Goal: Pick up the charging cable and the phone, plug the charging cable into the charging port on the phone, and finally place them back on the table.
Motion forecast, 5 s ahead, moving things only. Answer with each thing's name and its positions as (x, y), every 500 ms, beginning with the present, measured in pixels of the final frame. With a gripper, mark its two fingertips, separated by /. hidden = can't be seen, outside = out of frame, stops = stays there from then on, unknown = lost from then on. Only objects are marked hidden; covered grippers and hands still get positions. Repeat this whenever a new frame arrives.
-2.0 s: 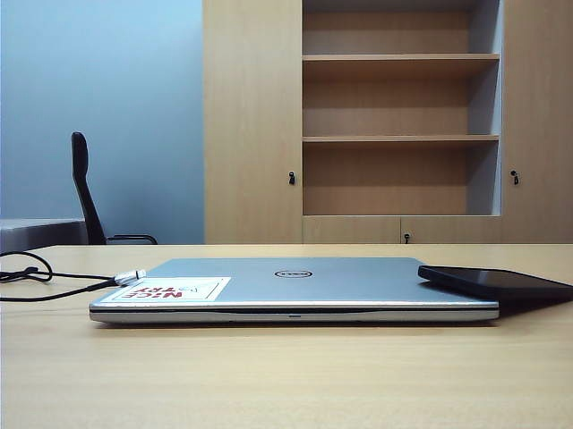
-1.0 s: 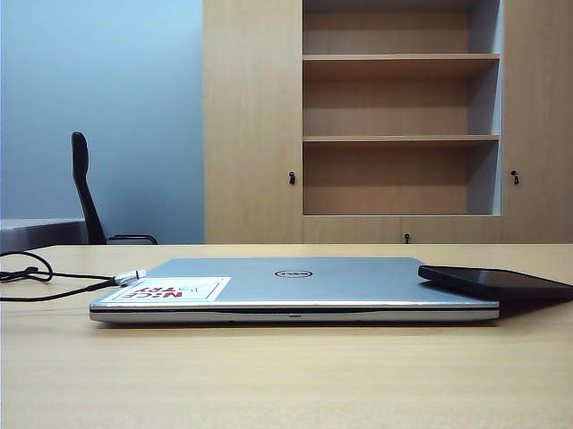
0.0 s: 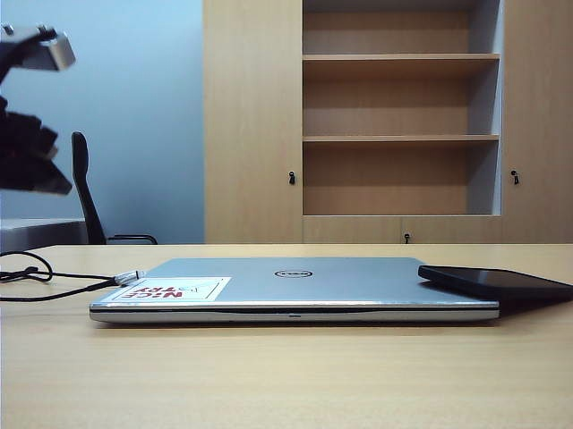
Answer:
black charging cable: (59, 288) (59, 288) (59, 288) (59, 289) (61, 294) (55, 281) (42, 228) (64, 221) (76, 233) (78, 239) (77, 240)
robot's left gripper: (65, 188)/(69, 189) (70, 221)/(96, 237) (80, 245)/(95, 269) (94, 275)/(110, 300) (108, 292)/(115, 302) (110, 268)/(113, 270) (98, 189)/(103, 188) (146, 194)/(151, 193) (174, 197)/(178, 196) (167, 213)/(171, 212) (167, 213)/(171, 212)
robot's right gripper: outside outside outside outside outside outside outside outside outside (545, 218)/outside (506, 231)/outside

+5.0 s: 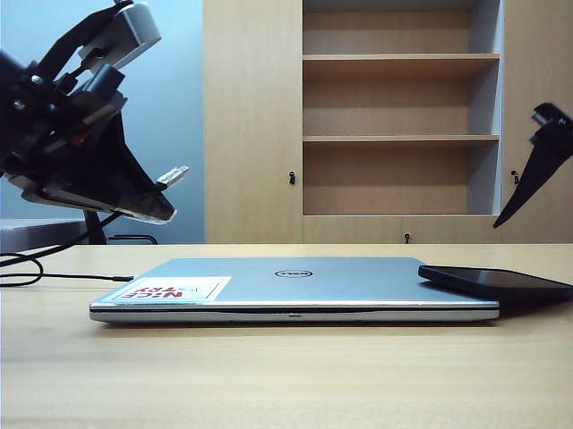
black charging cable: (77, 240) (77, 240) (79, 235) (79, 235) (79, 235) (79, 235) (79, 235) (79, 235) (76, 247) (74, 261) (73, 263)
black phone: (497, 282) (497, 282) (497, 282) (492, 280) (488, 280) (486, 280) (466, 261) (474, 247) (515, 241) (557, 243) (571, 281)
robot's left gripper: (167, 213)/(171, 212) (167, 213)/(171, 212) (171, 204)/(175, 203) (171, 204)/(175, 203) (171, 204)/(175, 203) (171, 204)/(175, 203) (171, 204)/(175, 203) (171, 205)/(175, 204) (150, 247)/(154, 247) stops
robot's right gripper: (505, 233)/outside (496, 247)/(564, 317) (485, 248)/(544, 318) (482, 250)/(534, 315) (490, 262)/(533, 313) (499, 276)/(530, 312) (502, 268)/(507, 275) (508, 236)/(512, 240) outside outside outside

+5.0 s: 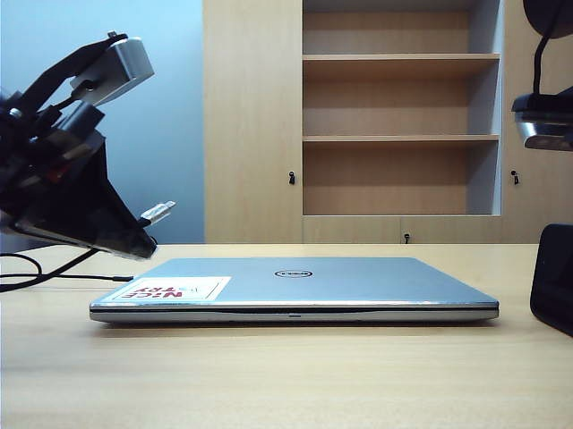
black charging cable: (73, 263) (75, 261) (77, 264) (104, 312) (114, 313) (120, 306) (125, 306) (125, 306) (125, 307) stops
black phone: (571, 281) (571, 281) (563, 274) (432, 188) (377, 196) (322, 202) (287, 199) (281, 205) (280, 205) (274, 199) (272, 195)
robot's left gripper: (149, 250)/(153, 250) (150, 248)/(154, 248) (153, 246)/(158, 246) (189, 281)/(194, 280) (207, 306)/(213, 303) (229, 272)/(235, 268) (247, 269)/(253, 264) (251, 260)/(257, 255) (251, 262)/(257, 257) (250, 264)/(255, 260) (249, 266)/(255, 262)
robot's right gripper: outside outside outside (411, 188)/(415, 191) (374, 193)/(376, 197) (322, 182)/(324, 186) (296, 188)/(298, 192) (294, 197)/(295, 202) (292, 197)/(293, 201) (287, 190)/(289, 194) (284, 187)/(286, 191)

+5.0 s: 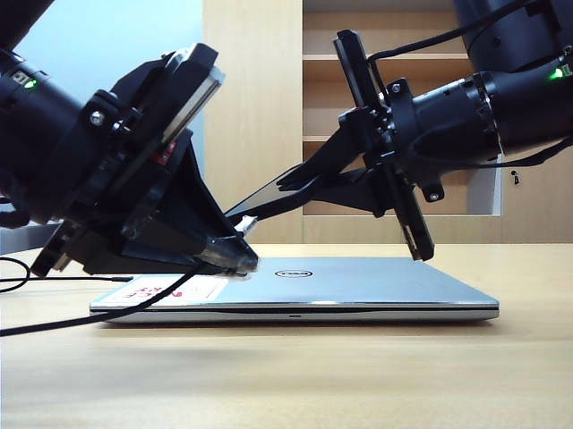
black charging cable: (125, 311) (125, 310) (127, 313) (135, 331) (166, 331) (224, 323) (261, 332) (267, 346) stops
black phone: (272, 195) (274, 192) (270, 196) (269, 206) (328, 218) (454, 199) (526, 193) (526, 248) (527, 268) (529, 291) (529, 291)
robot's left gripper: (249, 266)/(255, 262) (252, 261)/(258, 257) (252, 264)/(258, 260) (241, 261)/(281, 230) (258, 205)/(290, 179) (246, 192)/(250, 189) (200, 198)/(204, 197) (200, 198)/(204, 196) (200, 198)/(204, 196) (200, 198)/(204, 196) (180, 125)/(184, 122)
robot's right gripper: (284, 187)/(286, 191) (283, 186)/(285, 190) (277, 191)/(279, 195) (276, 198)/(278, 202) (339, 209)/(341, 213) (459, 200)/(462, 203) (524, 196)/(527, 198) (521, 257)/(524, 259) (527, 268)/(551, 281) (561, 225)/outside (558, 85)/(558, 85)

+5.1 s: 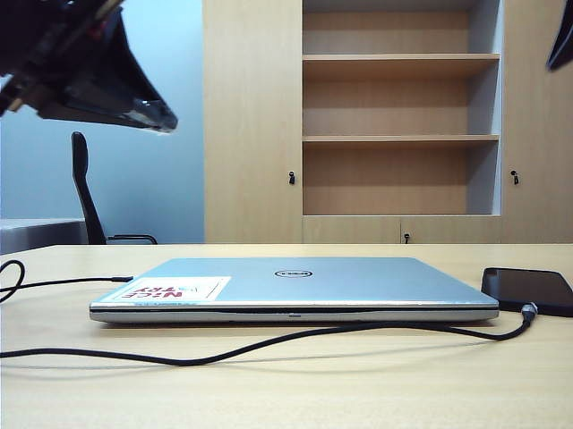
robot's left gripper: (173, 126)/(177, 124) (140, 139)/(144, 137) (121, 154)/(125, 152) (114, 181)/(117, 180) (113, 191)/(117, 190) (110, 184)/(113, 182) outside outside outside stops
robot's right gripper: (562, 65)/(562, 65) outside outside outside outside stops

